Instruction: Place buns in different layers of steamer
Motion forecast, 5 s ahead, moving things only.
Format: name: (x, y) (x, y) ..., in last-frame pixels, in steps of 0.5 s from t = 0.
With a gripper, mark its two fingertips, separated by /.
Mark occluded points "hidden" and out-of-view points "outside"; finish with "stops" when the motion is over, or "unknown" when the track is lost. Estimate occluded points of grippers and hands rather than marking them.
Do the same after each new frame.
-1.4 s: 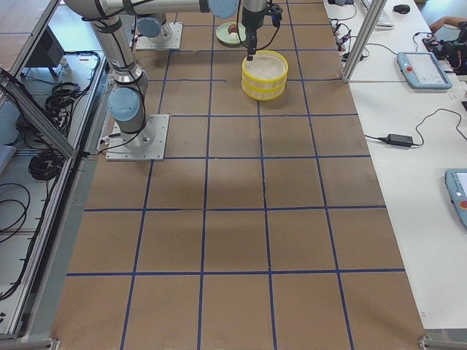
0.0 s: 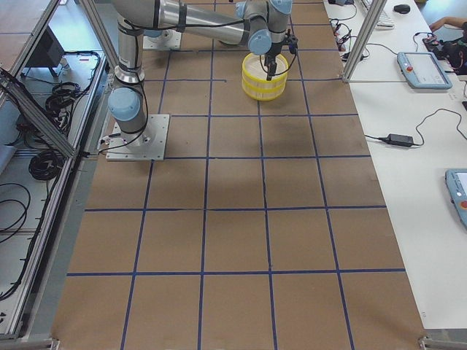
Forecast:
yellow steamer layer: (265, 71) (264, 70) (263, 70) (261, 75) (259, 91) (258, 107) (257, 113) (257, 113) (259, 103) (263, 81) (262, 76)
right gripper: (269, 80)/(271, 75) (266, 81)/(268, 77) (264, 82)/(266, 79) (263, 88)/(265, 85) (265, 104)/(266, 102) (266, 121)/(268, 118) (267, 128)/(268, 125) (266, 128)/(267, 125) (265, 118)/(267, 115) (265, 96)/(266, 93) (263, 90)/(264, 88)
left gripper: outside outside outside (248, 28)/(250, 25) (252, 30)/(253, 27) (256, 32)/(257, 28) (258, 38)/(259, 34) (259, 47)/(259, 43) (252, 43)/(253, 40) (237, 26)/(239, 22) (238, 28)/(239, 25)

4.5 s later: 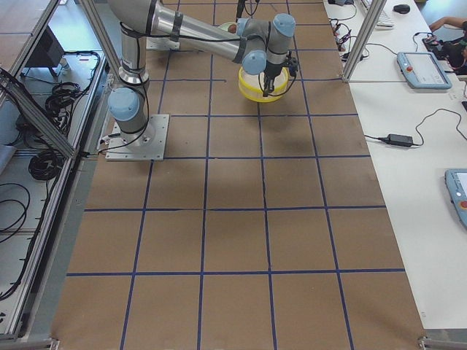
yellow steamer layer: (263, 82) (262, 77) (262, 71) stops
brown bun: (233, 29) hidden hidden hidden hidden hidden hidden hidden hidden (269, 61) (269, 61)
right gripper: (265, 96)/(266, 93) (263, 91)/(264, 88) (261, 85)/(262, 83) (259, 82)/(261, 79) (259, 82)/(261, 79) (260, 83)/(261, 80) (261, 85)/(263, 80) (260, 81)/(262, 75) (256, 71)/(258, 66) (252, 62)/(254, 57) (251, 60)/(252, 55)
left gripper: (237, 26)/(239, 22) (238, 28)/(239, 25) (239, 30)/(240, 27) (241, 32)/(242, 29) (246, 32)/(247, 30) (251, 33)/(252, 30) (259, 37)/(260, 34) (264, 39)/(265, 36) (266, 38)/(267, 35) (267, 37)/(269, 33) outside

